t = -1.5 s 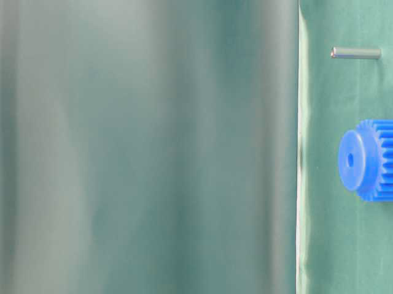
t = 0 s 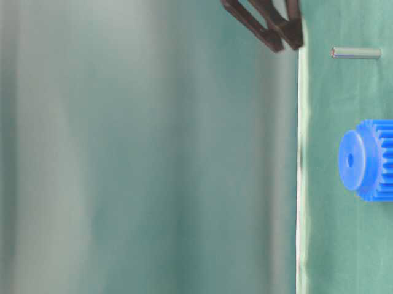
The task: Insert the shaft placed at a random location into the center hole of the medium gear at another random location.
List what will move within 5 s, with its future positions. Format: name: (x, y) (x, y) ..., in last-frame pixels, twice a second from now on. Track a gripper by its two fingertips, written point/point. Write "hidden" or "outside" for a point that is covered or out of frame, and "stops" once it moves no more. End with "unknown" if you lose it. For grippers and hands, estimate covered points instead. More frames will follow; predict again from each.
silver metal shaft: (356, 53) (356, 53) (356, 53) (356, 53) (320, 54) (290, 53) (293, 80) (303, 138) (305, 161) (331, 159) (340, 159)
black robot gripper: (297, 48)/(278, 50) (348, 58)/(323, 57) (345, 60)/(330, 59) (342, 60)/(333, 59) (303, 59)/(298, 59) (272, 57)/(268, 57) (274, 85)/(270, 85) (282, 144)/(279, 143) (284, 168)/(281, 166) (311, 166)/(306, 164) (320, 165)/(315, 164)

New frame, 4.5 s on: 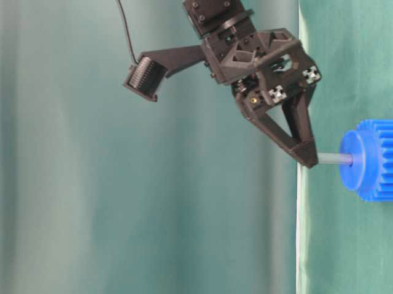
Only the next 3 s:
silver metal shaft: (332, 159) (340, 159) (360, 160) (365, 160) stops
black robot gripper: (312, 166)/(307, 164) (321, 165)/(316, 164) (341, 169)/(335, 167) (347, 171)/(338, 167) (345, 171)/(323, 161) (307, 151)/(288, 144) (289, 104)/(272, 103)

